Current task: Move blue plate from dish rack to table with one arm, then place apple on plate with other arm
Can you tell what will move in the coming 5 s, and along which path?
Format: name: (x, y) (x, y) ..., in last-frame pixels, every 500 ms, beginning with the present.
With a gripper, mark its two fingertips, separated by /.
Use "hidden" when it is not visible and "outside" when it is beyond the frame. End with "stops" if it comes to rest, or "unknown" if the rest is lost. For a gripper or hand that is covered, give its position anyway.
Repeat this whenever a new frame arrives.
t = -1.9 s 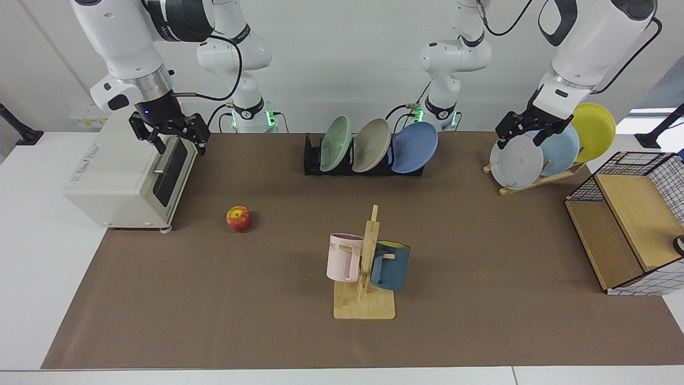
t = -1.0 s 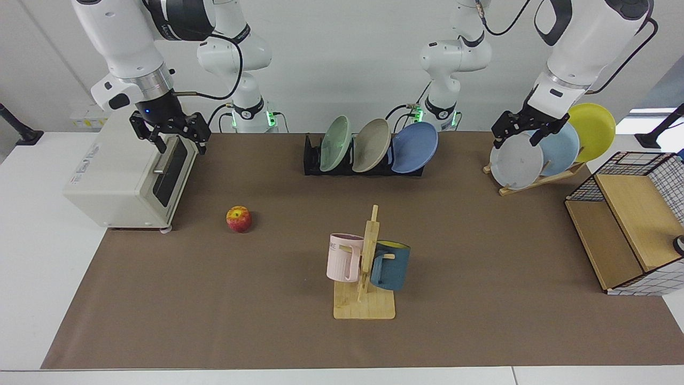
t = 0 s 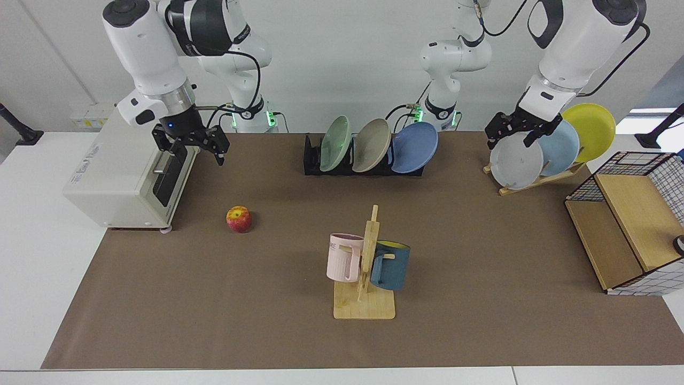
red apple: (239, 219) (239, 219) (239, 219) (239, 219) (239, 219) (239, 217) (234, 211) (224, 191) (209, 169) (211, 166) (220, 166)
blue plate: (414, 148) (414, 148) (414, 148) (414, 148) (414, 148) (412, 148) (410, 145) (420, 139) (428, 161) (400, 190) (370, 209)
robot's left gripper: (491, 148)/(525, 145) (460, 143)/(493, 139) (425, 138)/(454, 131) (423, 142)/(451, 135) (423, 146)/(444, 142) (433, 145)/(436, 144) (428, 136)/(430, 135) (440, 123)/(442, 122) (457, 145)/(460, 144) (427, 180)/(429, 179) (389, 202)/(391, 201)
robot's right gripper: (184, 162)/(220, 163) (211, 201)/(243, 202) (221, 218)/(250, 219) (225, 221)/(254, 222) (229, 224)/(254, 225) (237, 225)/(258, 225) (228, 217)/(251, 217) (217, 197)/(242, 197) (200, 175)/(227, 175) (202, 174)/(229, 174) (209, 174)/(235, 174)

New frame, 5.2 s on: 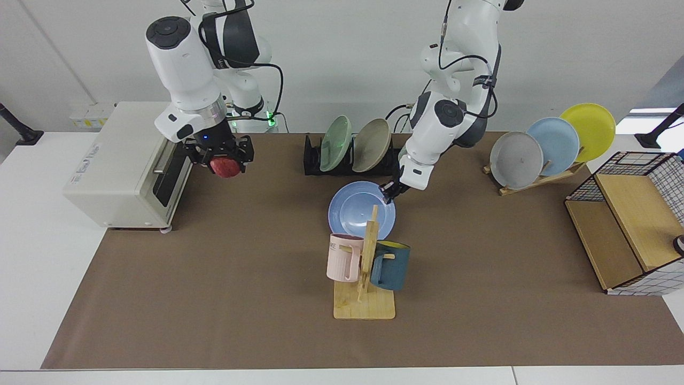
red apple: (224, 165) (258, 157) (287, 147) (325, 141) (357, 171) (367, 197) (365, 207) stops
robot's left gripper: (385, 203)/(387, 202) (381, 204)/(394, 199) (416, 198)/(440, 186) (484, 156)/(515, 149) (497, 144)/(529, 139) stops
robot's right gripper: (217, 173)/(244, 172) (248, 167)/(274, 163) (276, 157)/(301, 151) (314, 149)/(336, 140) (352, 182)/(371, 172) (358, 209)/(376, 199) (355, 218)/(375, 208) (352, 215)/(377, 203) (327, 183)/(356, 168) (293, 149)/(325, 134) (237, 167)/(273, 157)

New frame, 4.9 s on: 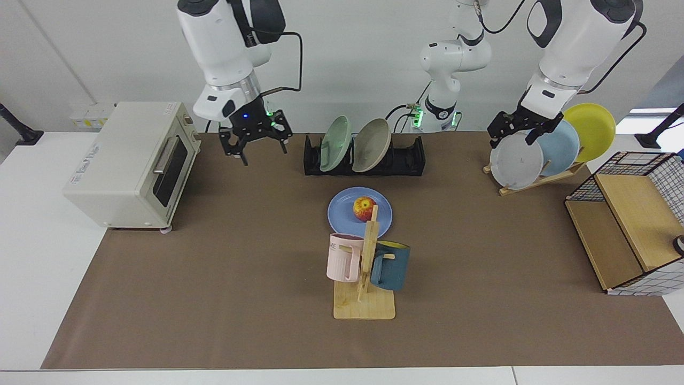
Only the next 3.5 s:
robot's right gripper: (251, 163)/(286, 152) (185, 172)/(222, 168) (170, 166)/(207, 164) (165, 162)/(203, 161) stops

